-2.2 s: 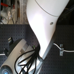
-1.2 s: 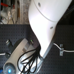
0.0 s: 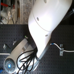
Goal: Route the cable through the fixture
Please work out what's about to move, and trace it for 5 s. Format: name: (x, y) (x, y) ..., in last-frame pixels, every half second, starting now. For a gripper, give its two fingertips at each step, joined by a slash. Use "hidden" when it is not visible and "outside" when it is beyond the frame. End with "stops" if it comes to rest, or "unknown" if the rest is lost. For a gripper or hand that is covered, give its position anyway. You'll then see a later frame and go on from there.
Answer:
robot gripper: (27, 53)/(28, 51) (24, 53)/(25, 51) (23, 53)/(24, 51) (23, 52)/(23, 51) (23, 53)/(23, 51) (23, 53)/(23, 52) (23, 53)/(23, 52) (23, 53)/(23, 52) (23, 53)/(23, 51) (22, 53)/(22, 51) (20, 52)/(19, 50)

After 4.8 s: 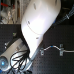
white cable: (37, 50) (37, 50) (37, 49) (37, 49) (37, 48) stops
robot gripper: (21, 52)/(20, 51) (18, 51)/(18, 49) (17, 52)/(17, 50) (19, 53)/(19, 51) (21, 54)/(22, 52) (23, 54)/(24, 52) (22, 52)/(23, 51) (22, 51)/(23, 50) (22, 51)/(23, 50) (22, 51)/(23, 49) (21, 50)/(22, 49)

